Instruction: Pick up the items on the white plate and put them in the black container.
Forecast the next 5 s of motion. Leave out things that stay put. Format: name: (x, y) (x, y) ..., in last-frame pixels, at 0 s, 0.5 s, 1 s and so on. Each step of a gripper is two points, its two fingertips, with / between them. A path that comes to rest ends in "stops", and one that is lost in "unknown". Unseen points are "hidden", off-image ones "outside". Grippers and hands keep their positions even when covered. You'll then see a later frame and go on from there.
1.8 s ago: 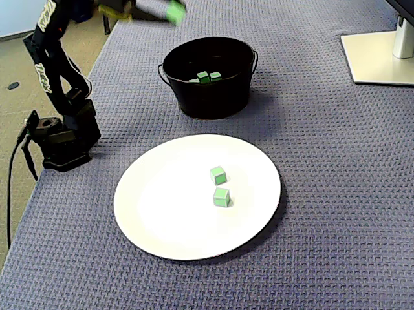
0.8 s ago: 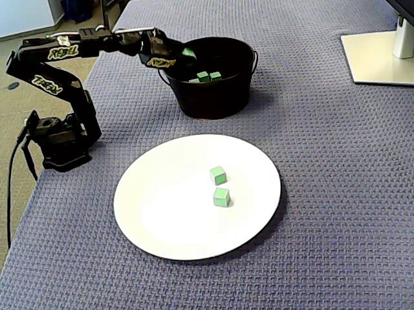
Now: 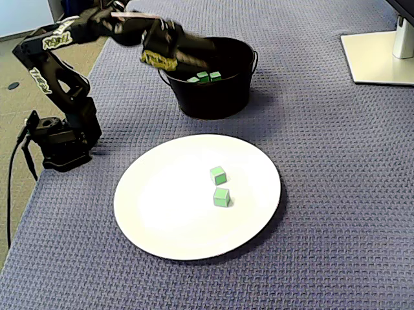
small green cube: (218, 175) (218, 175) (218, 175) (218, 175) (218, 175) (218, 179) (219, 180) (237, 84) hidden (194, 29) hidden
gripper: (214, 66)/(221, 50) (205, 153)/(214, 139) (207, 174)/(212, 160) (217, 185)/(221, 170) (225, 189)/(228, 175) (227, 190)/(228, 185) (226, 191)/(226, 190) (245, 118)/(247, 116) outside (201, 16)/(200, 14) (207, 78)/(206, 76)

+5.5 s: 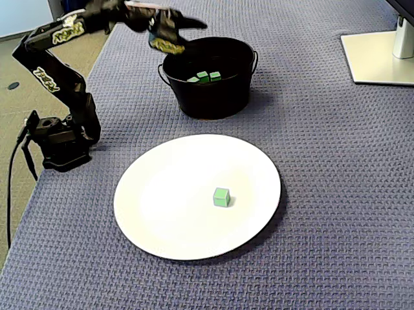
small green cube: (221, 197) (221, 197) (222, 197) (223, 196) (224, 196) (224, 197) (224, 201) (220, 140) (216, 79) (212, 18) (190, 19)
gripper: (213, 55)/(215, 36) (207, 118)/(225, 98) (206, 205)/(226, 186) (214, 217)/(232, 197) (216, 214)/(234, 195) (216, 213)/(228, 200) (217, 218)/(224, 210) (220, 217)/(222, 215) (231, 184)/(233, 181) (214, 33)/(215, 30) (187, 16)/(187, 14)

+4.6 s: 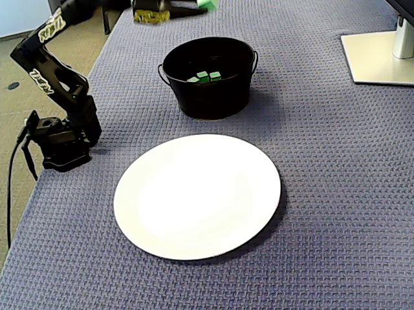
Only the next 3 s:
small green cube: (207, 2) (186, 23) (206, 80) (206, 82) stops
gripper: (208, 11)/(208, 8) (187, 32)/(187, 30) (194, 65)/(196, 56) (176, 29)/(177, 20) (131, 101)/(131, 101) (126, 138)/(126, 138) (125, 140)/(125, 140)

